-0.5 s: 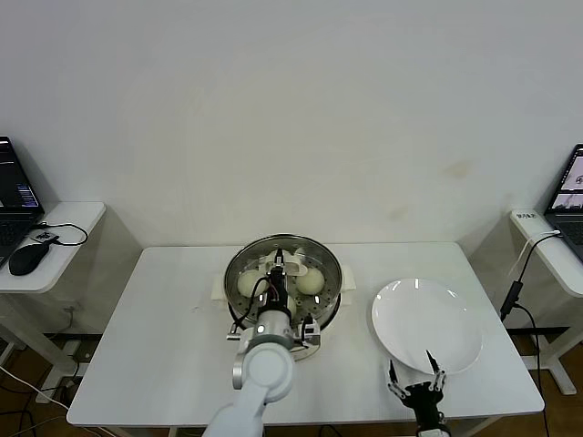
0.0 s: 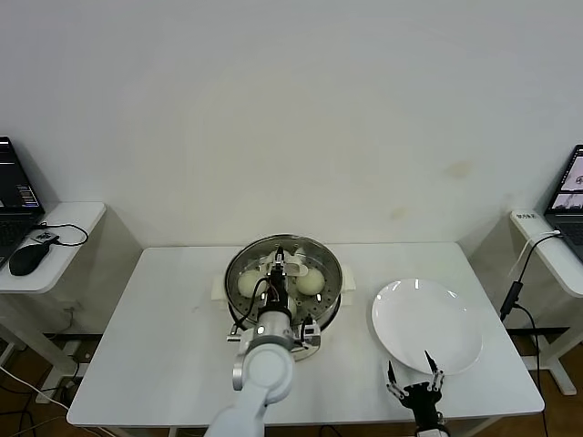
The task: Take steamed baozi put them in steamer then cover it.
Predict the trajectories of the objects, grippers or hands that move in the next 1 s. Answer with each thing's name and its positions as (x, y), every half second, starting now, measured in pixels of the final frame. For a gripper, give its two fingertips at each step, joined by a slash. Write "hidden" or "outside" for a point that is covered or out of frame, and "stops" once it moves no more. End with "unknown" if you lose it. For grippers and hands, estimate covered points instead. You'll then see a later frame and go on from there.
robot's left gripper: (285, 231)/(285, 236) (269, 227)/(276, 249) (197, 254)/(232, 277)

